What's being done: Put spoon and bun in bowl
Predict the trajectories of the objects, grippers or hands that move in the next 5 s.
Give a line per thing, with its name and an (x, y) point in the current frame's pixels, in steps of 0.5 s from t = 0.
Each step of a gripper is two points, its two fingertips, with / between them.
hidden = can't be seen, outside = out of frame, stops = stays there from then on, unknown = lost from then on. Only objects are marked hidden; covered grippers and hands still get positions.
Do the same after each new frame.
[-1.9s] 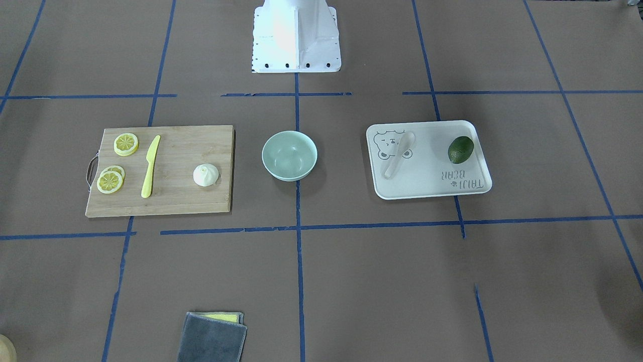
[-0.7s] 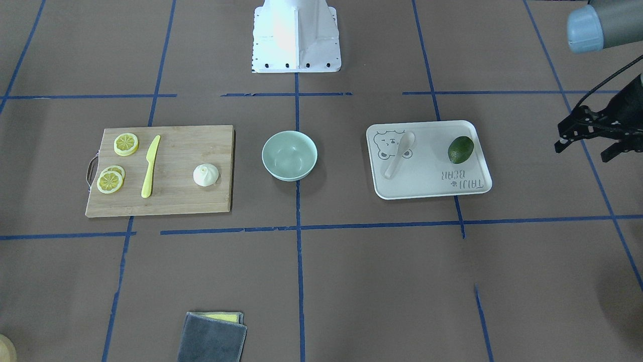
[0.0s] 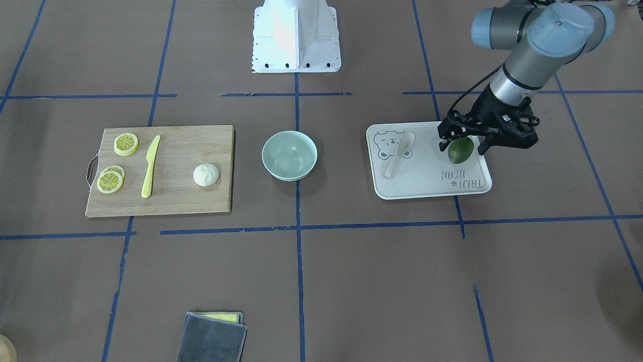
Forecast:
white spoon: (399, 153) (399, 153) (399, 153) (399, 153) (399, 153) (397, 157) (395, 160) (384, 159) (367, 154) (350, 150) (320, 147)
white tray with bear print: (429, 160) (429, 160) (429, 160) (429, 160) (428, 160) (422, 159) (416, 159) stops
green avocado: (460, 150) (460, 150) (460, 150) (460, 150) (460, 150) (454, 149) (448, 149) stops
robot's left gripper: (479, 154)/(443, 150) (432, 146)/(401, 145) (419, 157)/(388, 156) (415, 162)/(385, 161) (413, 164)/(384, 163) (409, 163)/(383, 162) (398, 162)/(389, 162) (394, 159)/(392, 159) (385, 149)/(383, 149) (351, 143)/(348, 144) (314, 148)/(312, 149)
robot's right gripper: outside outside outside outside outside outside outside outside (27, 172)/outside (95, 180)/(57, 180) (158, 177)/(121, 177)

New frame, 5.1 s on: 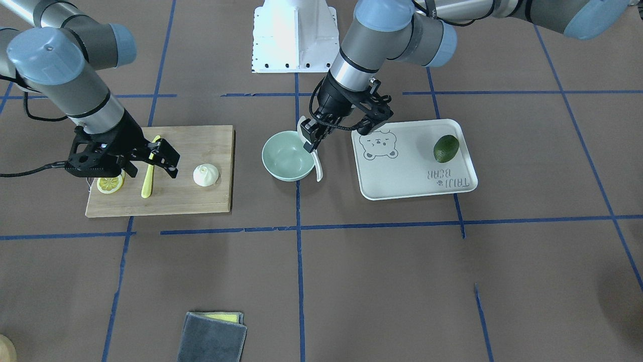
white spoon: (310, 147) (303, 157) (296, 168) (293, 169) stops
white bun: (206, 175) (206, 175) (206, 175) (206, 175) (206, 175) (207, 176) (208, 178) (232, 171) (259, 163) (285, 155) (291, 150)
robot's left gripper: (307, 151)/(305, 152) (292, 171)/(291, 172) (291, 170)/(289, 171) (306, 150)/(286, 156) (314, 141)/(288, 148) (317, 141)/(292, 148) (325, 134)/(298, 141) (362, 138)/(331, 143) (414, 146)/(381, 149) (442, 153)/(408, 156) (460, 157)/(425, 159)
robot's right gripper: (175, 175)/(138, 174) (204, 167)/(168, 166) (218, 162)/(183, 162) (219, 164)/(185, 163) (222, 174)/(190, 173) (213, 179)/(194, 178) (209, 181)/(205, 181) (236, 172)/(232, 172) (272, 155)/(269, 156) (290, 151)/(287, 151) (301, 153)/(275, 154)

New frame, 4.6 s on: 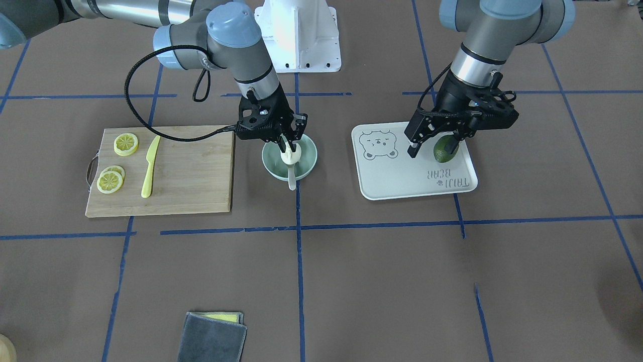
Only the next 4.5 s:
robot's left gripper: (446, 153)/(412, 156) (466, 158)/(431, 160) (530, 160)/(491, 159) (628, 155)/(584, 150) outside outside outside outside outside outside
robot's right gripper: (292, 151)/(287, 151) (302, 153)/(270, 155) (261, 165)/(223, 167) (170, 174)/(126, 179) (49, 174)/(0, 183) outside outside outside stops

